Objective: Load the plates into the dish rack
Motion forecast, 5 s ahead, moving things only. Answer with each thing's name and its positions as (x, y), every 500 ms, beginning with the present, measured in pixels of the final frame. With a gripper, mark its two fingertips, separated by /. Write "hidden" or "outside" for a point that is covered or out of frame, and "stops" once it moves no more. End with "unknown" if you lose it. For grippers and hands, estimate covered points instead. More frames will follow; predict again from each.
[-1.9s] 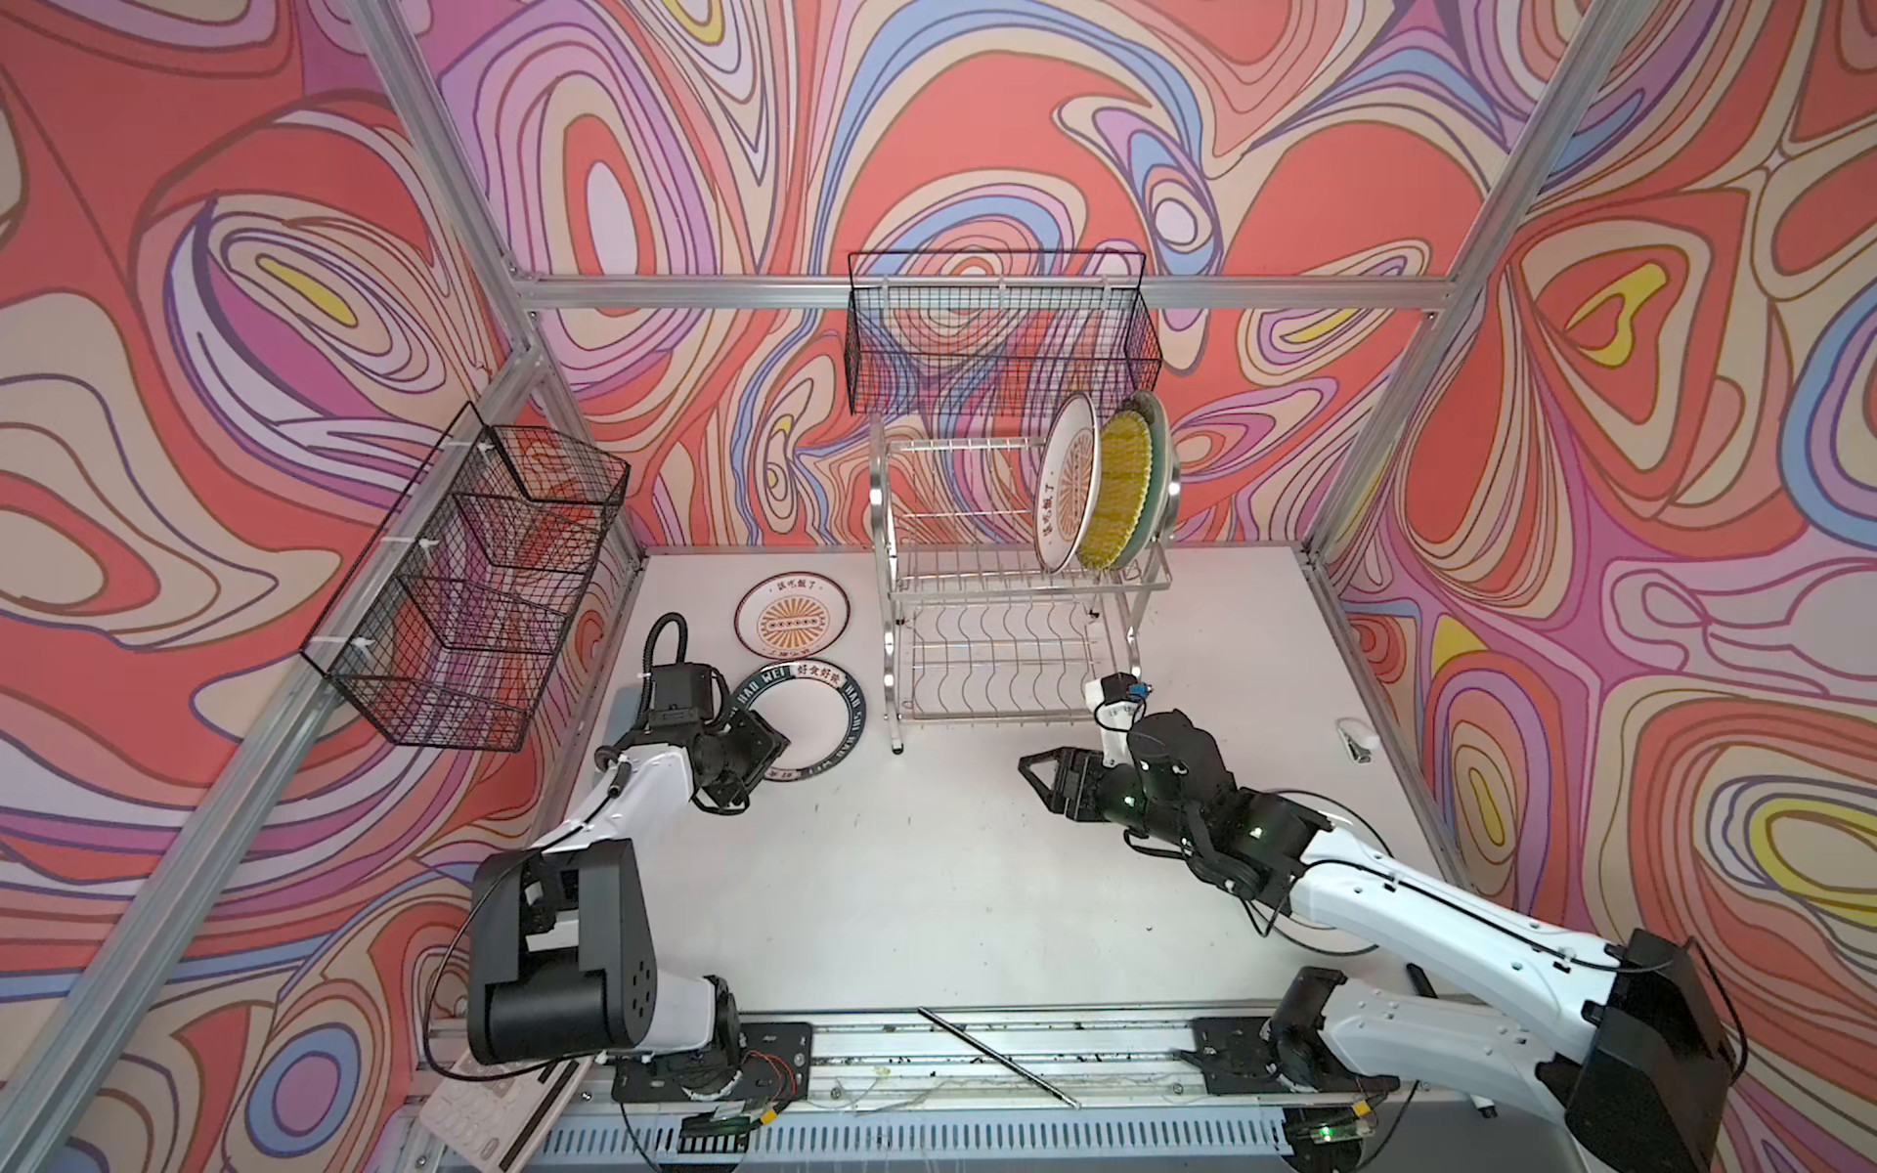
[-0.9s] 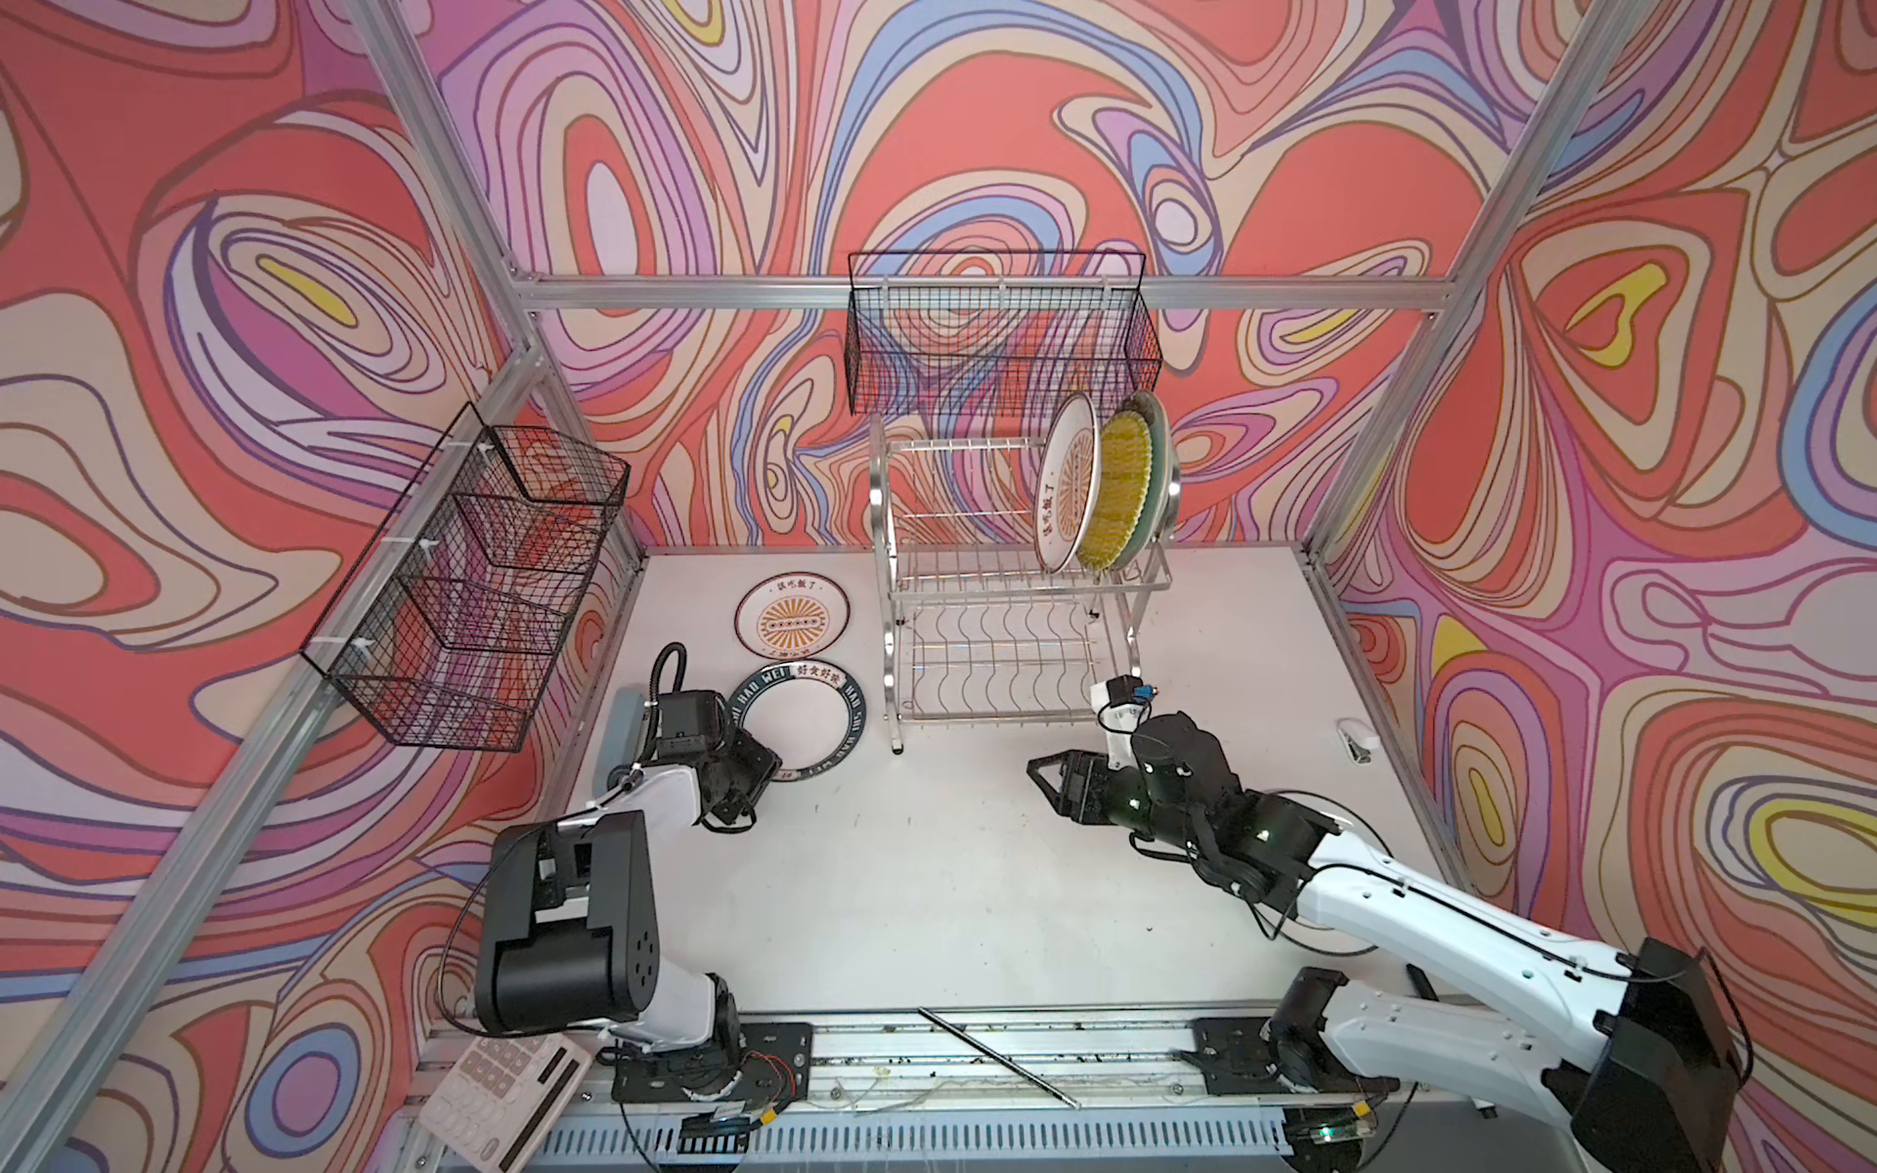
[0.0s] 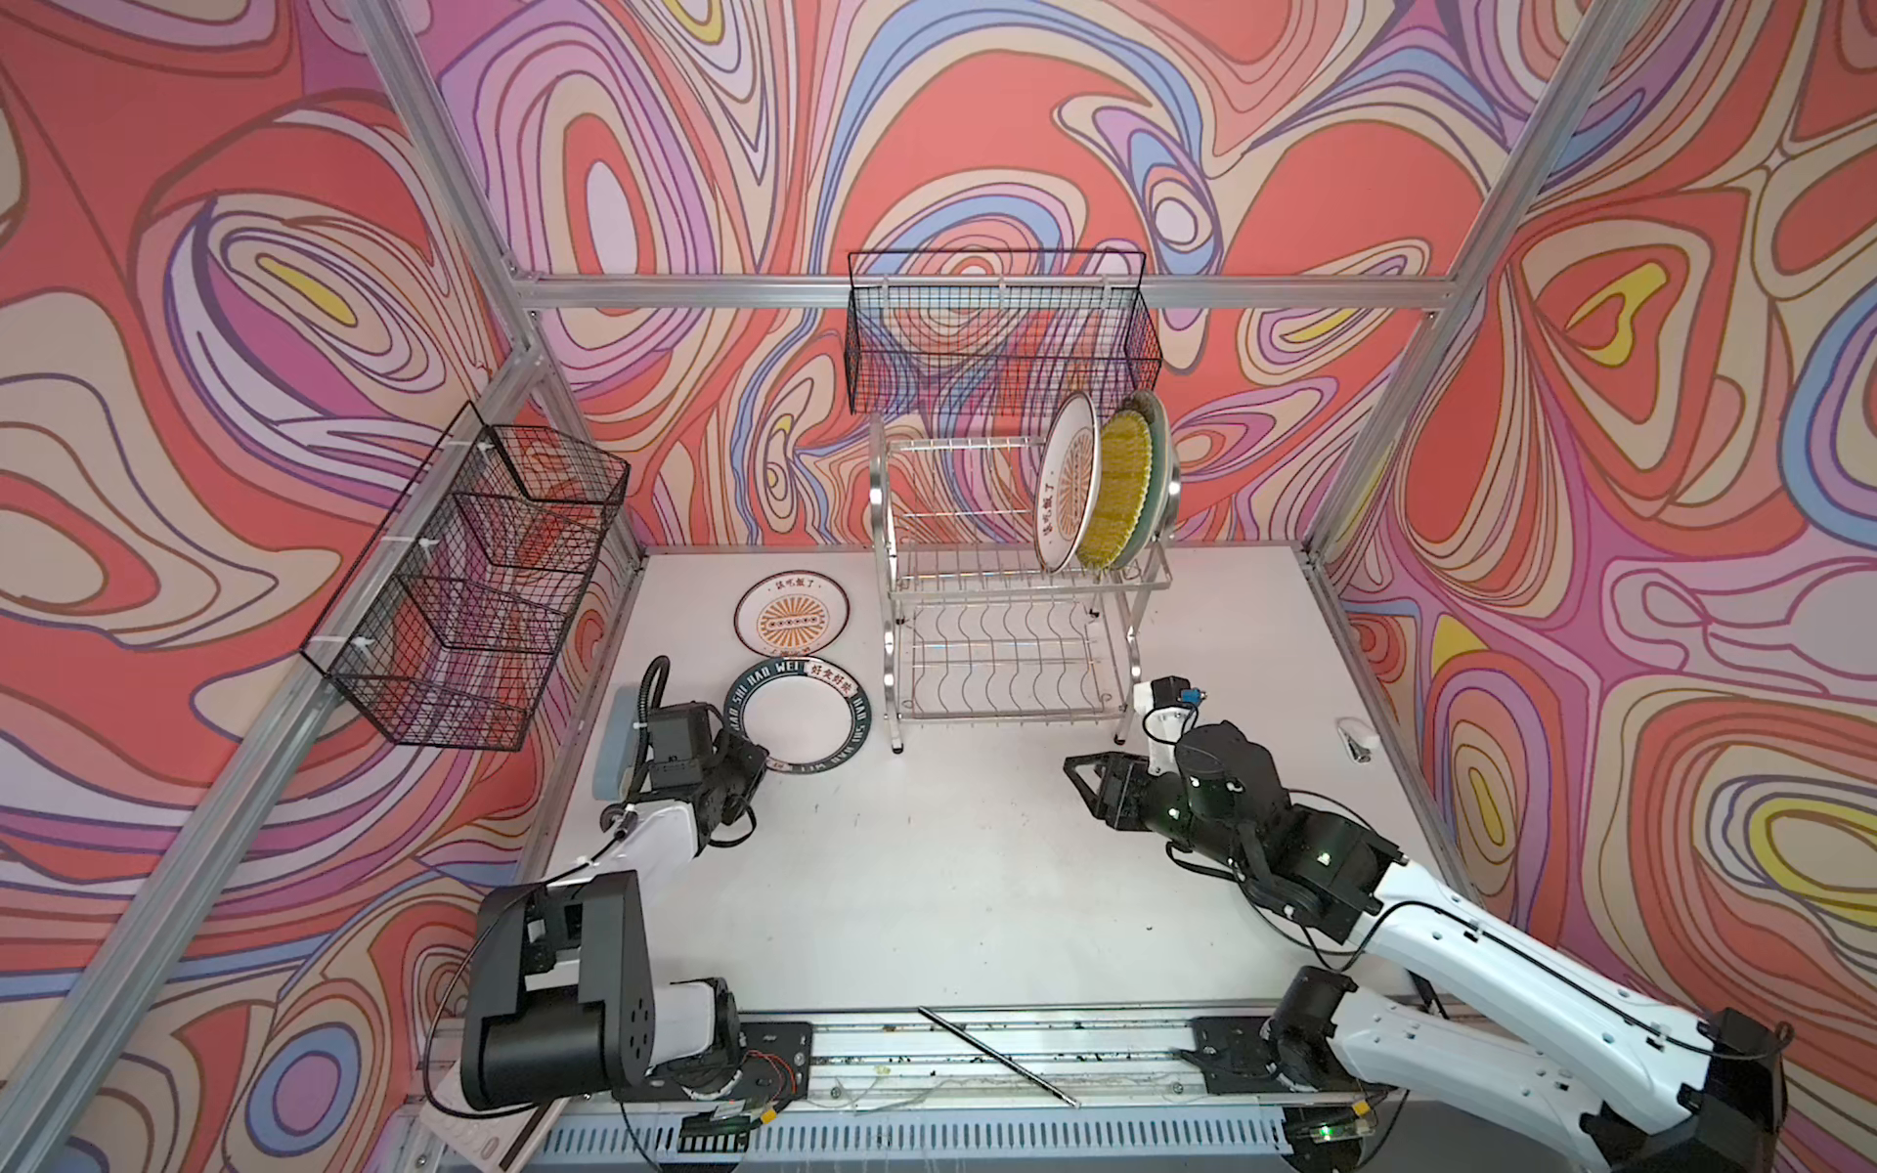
white plate with dark green lettered rim: (798, 713) (787, 727) (780, 748) (777, 716) (795, 710) (816, 710) (837, 710) (869, 719) (904, 730) (938, 742) (963, 732)
robot's left gripper: (758, 760)/(759, 758) (746, 781)/(748, 778) (740, 798)/(741, 795) (729, 767)/(731, 764) (743, 758)/(744, 755) (766, 750)/(768, 748) (778, 751)/(780, 749) (798, 765)/(800, 763) (834, 773)/(836, 771) (870, 771)/(872, 769) (896, 757)/(898, 755)
robot's right gripper: (1067, 763)/(1094, 766) (1058, 765)/(1084, 768) (1028, 756)/(1054, 757) (1017, 751)/(1044, 751) (1016, 748)/(1043, 748) (1011, 746)/(1037, 747) (1005, 741)/(1034, 743) (992, 735)/(1020, 739) (988, 735)/(1015, 740) (994, 737)/(1015, 741) (1007, 739)/(1022, 742)

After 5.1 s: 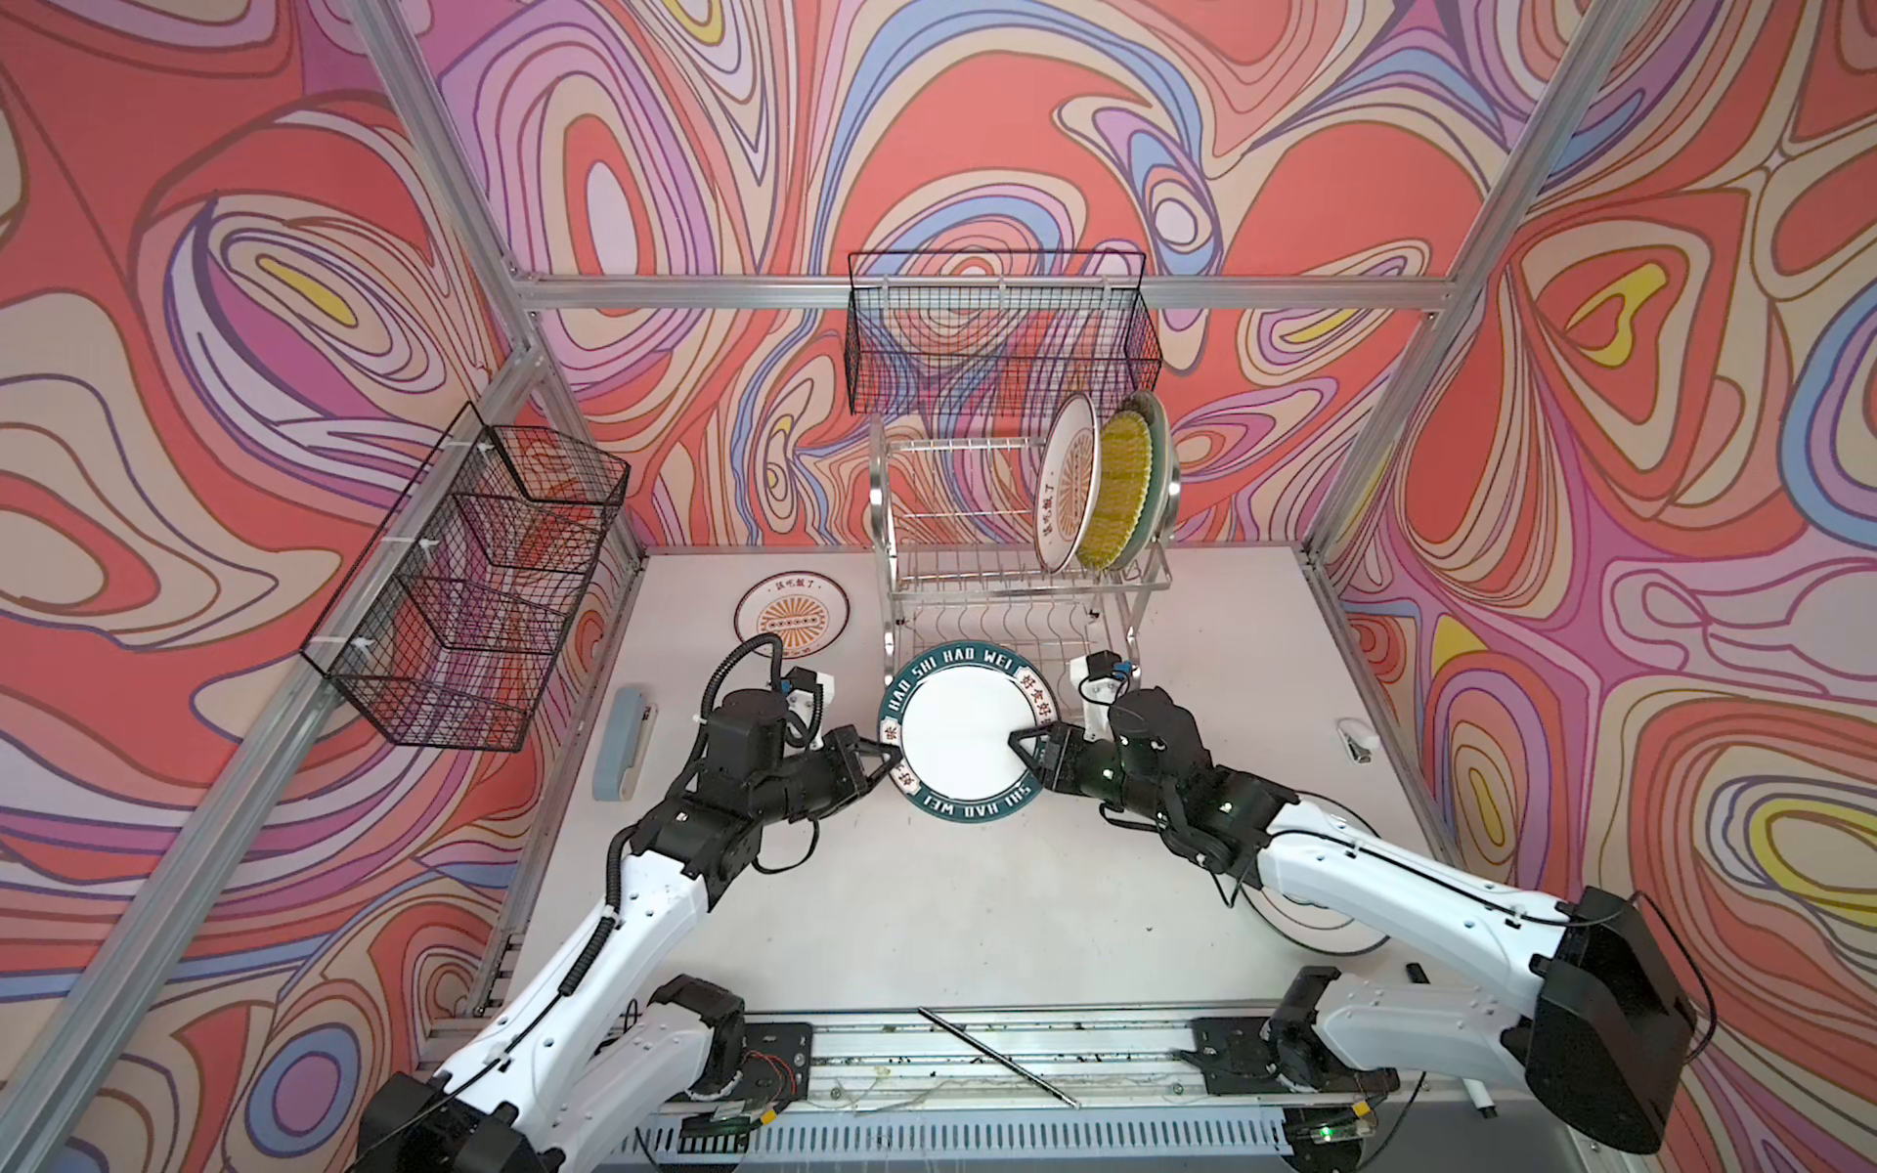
white plate with dark green lettered rim: (968, 730) (971, 727) (974, 724) (980, 745) (1003, 754) (980, 653) (980, 543) (989, 460) (970, 439) (976, 450) (1001, 454)
robot's left gripper: (897, 756)/(899, 755) (900, 753)/(902, 752) (902, 752)/(907, 749) (891, 758)/(912, 747) (874, 728)/(898, 720) (855, 705)/(882, 699) (852, 704)/(880, 698) (851, 701)/(878, 695) (846, 700)/(874, 694) stops
robot's right gripper: (1010, 738)/(1022, 741) (1017, 732)/(1023, 734) (1023, 730)/(1027, 731) (1031, 744)/(1032, 744) (1060, 743)/(1061, 743) (1046, 654)/(1047, 653) (1048, 544)/(1049, 544) (1055, 478)/(1056, 478) (1023, 451)/(1024, 451) (1019, 469)/(1021, 469) (1016, 471)/(1017, 471)

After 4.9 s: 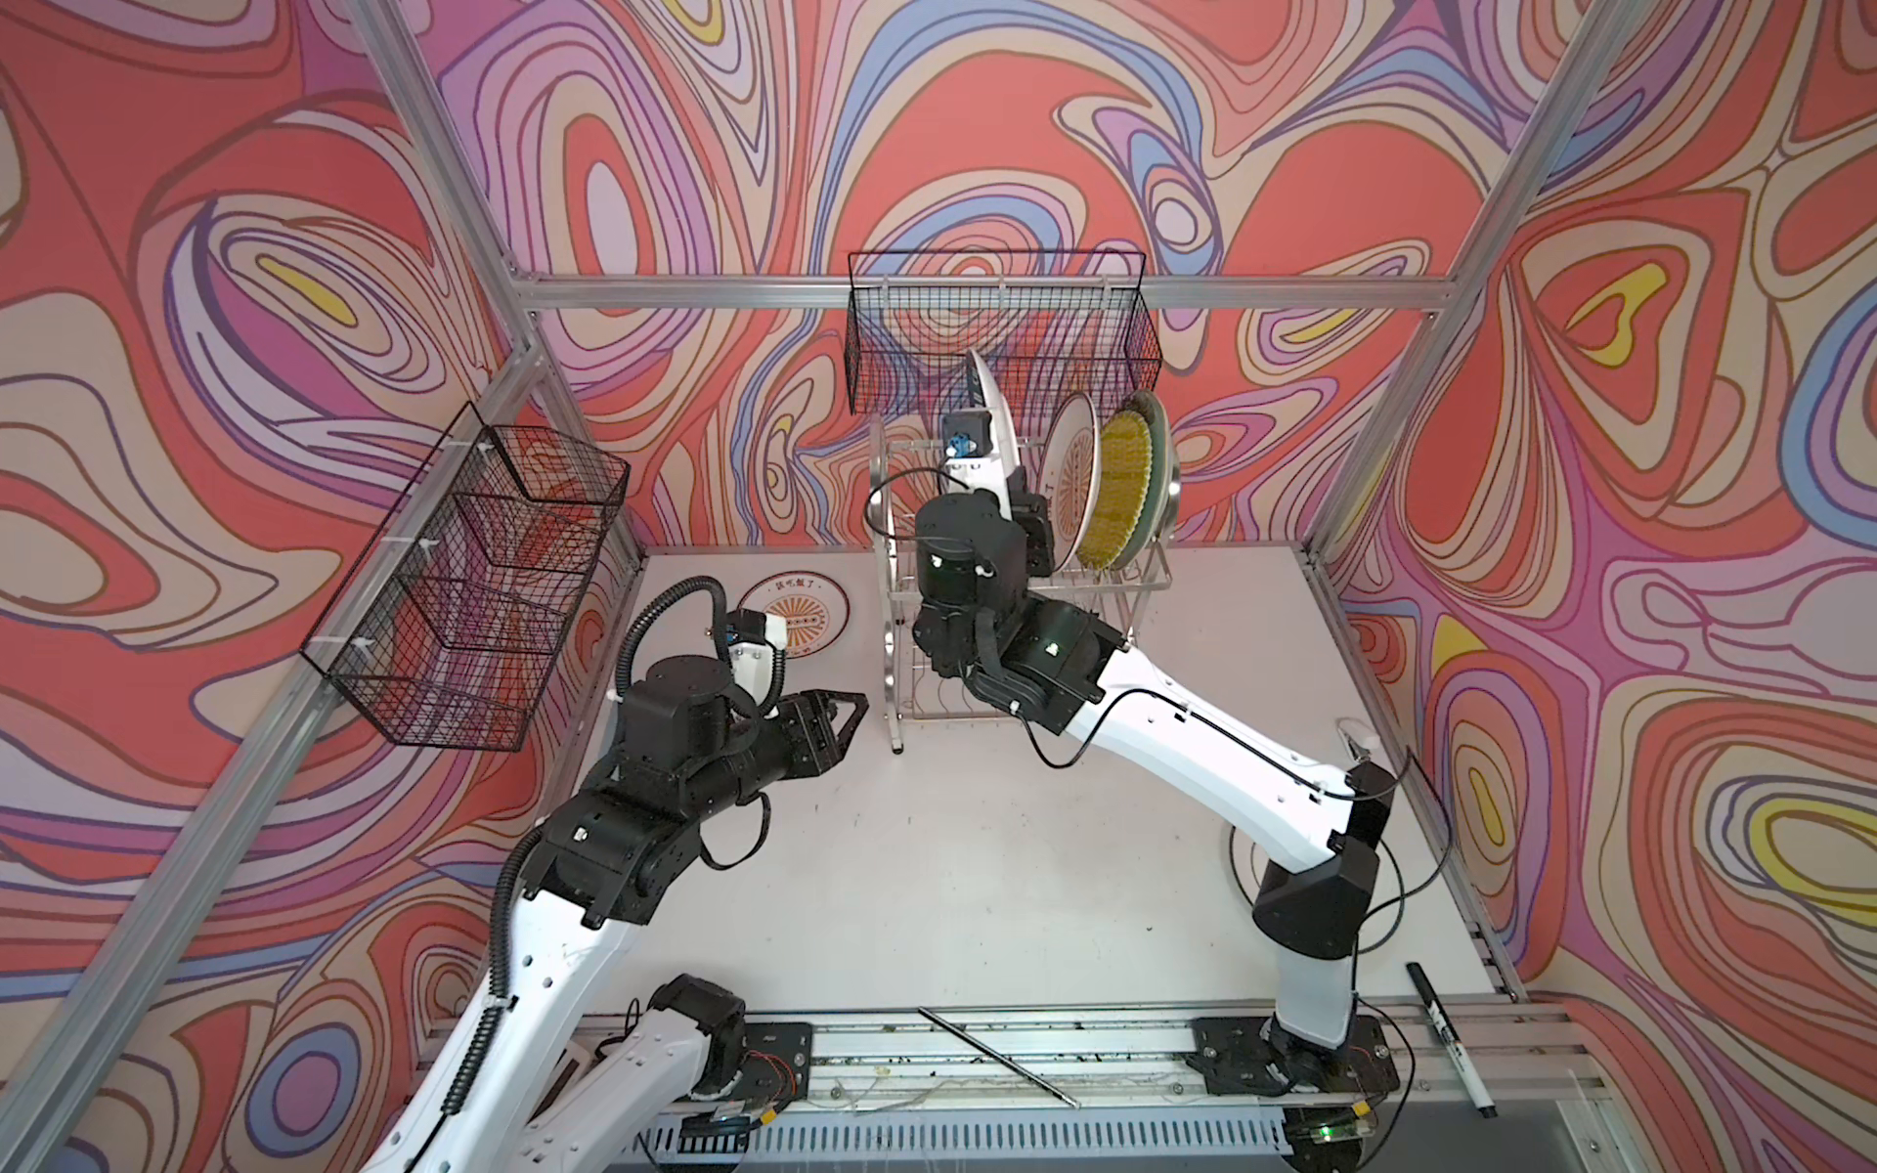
robot's left gripper: (836, 706)/(865, 701) (836, 716)/(866, 712) (836, 719)/(866, 715) (834, 718)/(864, 714) (832, 719)/(862, 715) (831, 718)/(862, 715) (828, 726)/(859, 723) (829, 730)/(860, 728) stops

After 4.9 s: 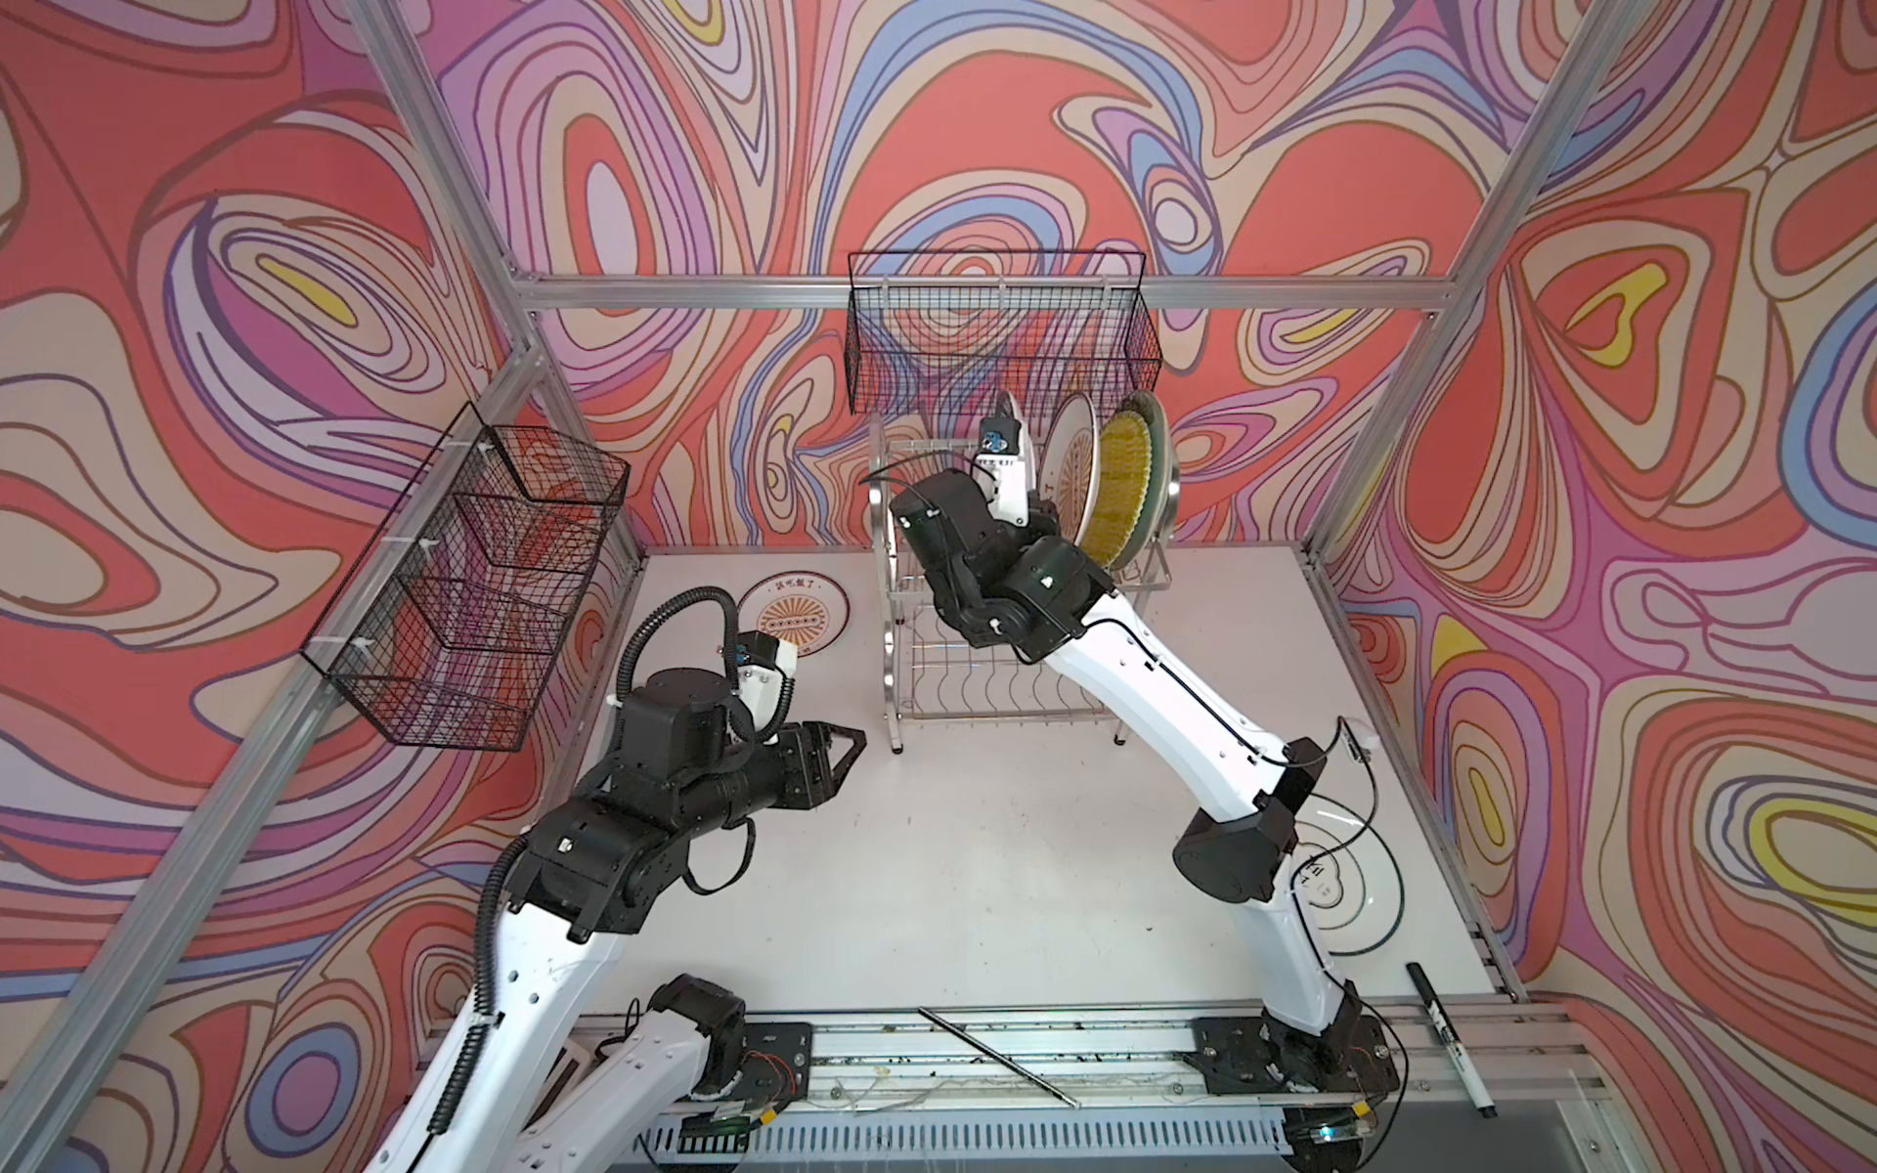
robot's left gripper: (832, 739)/(864, 738) (831, 739)/(864, 738) (827, 735)/(863, 734) (824, 733)/(861, 731) (822, 733)/(860, 730) (819, 728)/(857, 725) (813, 726)/(852, 721) (804, 733)/(845, 725) (791, 740)/(835, 733) (778, 731)/(819, 725) (793, 728)/(831, 719)
robot's right gripper: (1028, 495)/(1035, 496) (1015, 495)/(1040, 497) (996, 486)/(1035, 486) (996, 470)/(1044, 470) (992, 466)/(1049, 466) (993, 458)/(1053, 457) (1015, 447)/(1079, 447) (1036, 495)/(1099, 490) (1050, 637)/(1102, 620) (1048, 741)/(1091, 731) (1166, 791)/(1224, 808)

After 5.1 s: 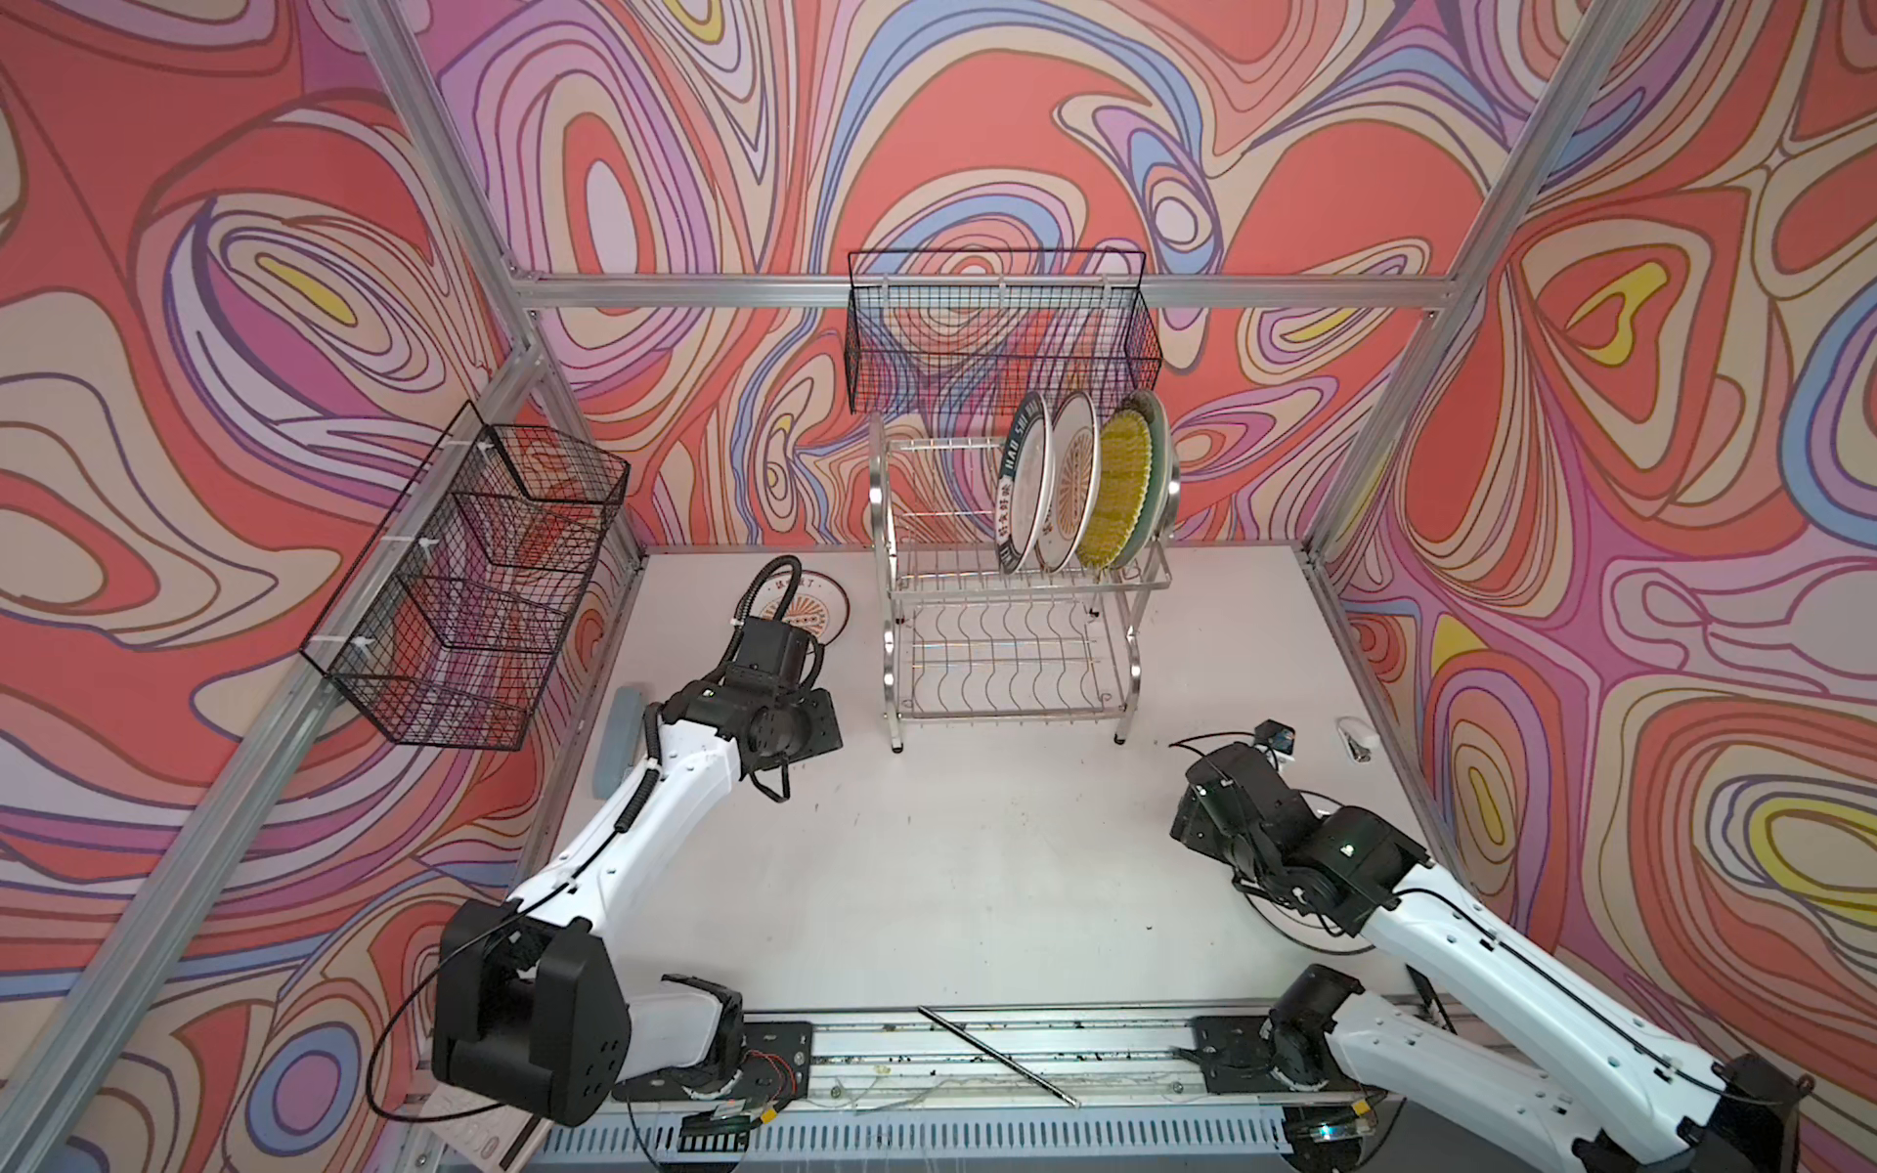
white plate with thin dark rim and central emblem: (1314, 871) (1314, 871) (1314, 871) (1314, 871) (1314, 871) (1314, 871) (1275, 867) (1237, 863) (1142, 847) (1067, 833) (1053, 830)
robot's right gripper: (1184, 804)/(1241, 827) (1193, 832)/(1247, 863) (1191, 848)/(1243, 880) (1188, 849)/(1238, 881) (1200, 836)/(1250, 870) (1190, 829)/(1237, 861) (1174, 825)/(1216, 853) (1135, 823)/(1176, 847) (1048, 817)/(1090, 832) (945, 806)/(985, 816) (1039, 804)/(1079, 821)

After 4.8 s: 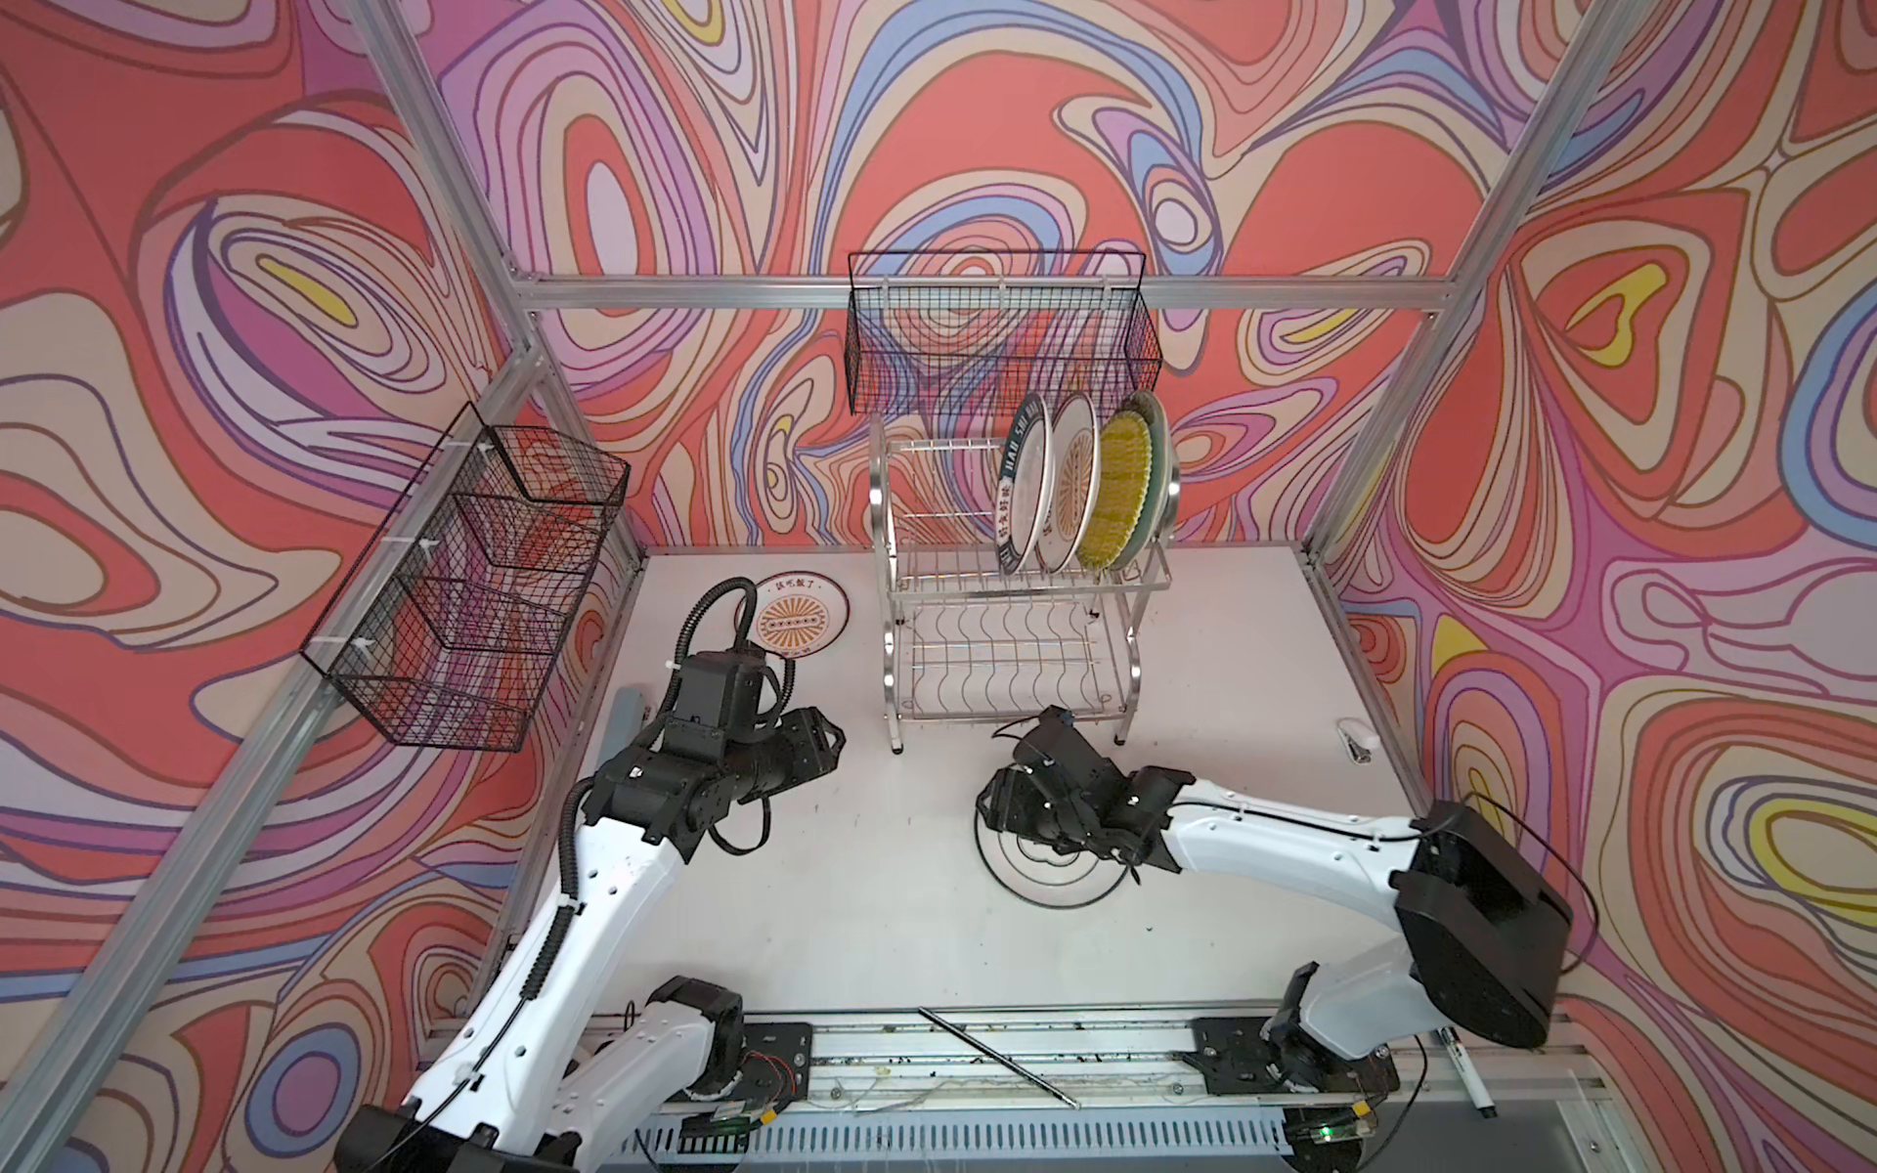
white plate with thin dark rim and central emblem: (1053, 830) (1053, 830) (1050, 829) (1044, 828) (1039, 825) (1033, 818) (1027, 812) (1014, 793) (1006, 773) (1004, 761) (1009, 752)
robot's left gripper: (807, 751)/(842, 736) (816, 750)/(850, 737) (833, 750)/(867, 739) (849, 785)/(881, 774) (852, 786)/(884, 777) (860, 779)/(893, 773) (882, 782)/(913, 775) (906, 783)/(933, 777) (923, 777)/(942, 773) (932, 766)/(933, 765) (940, 761)/(943, 761)
robot's right gripper: (980, 801)/(1021, 812) (1101, 811)/(1138, 832) (1110, 838)/(1138, 855) (1102, 837)/(1118, 846) (1104, 835)/(1106, 835) (1111, 830)/(1111, 831) (1098, 807)/(1098, 807) (1086, 786)/(1086, 786) (1079, 768)/(1079, 769) (1075, 758)/(1075, 758) (1070, 742)/(1072, 744)

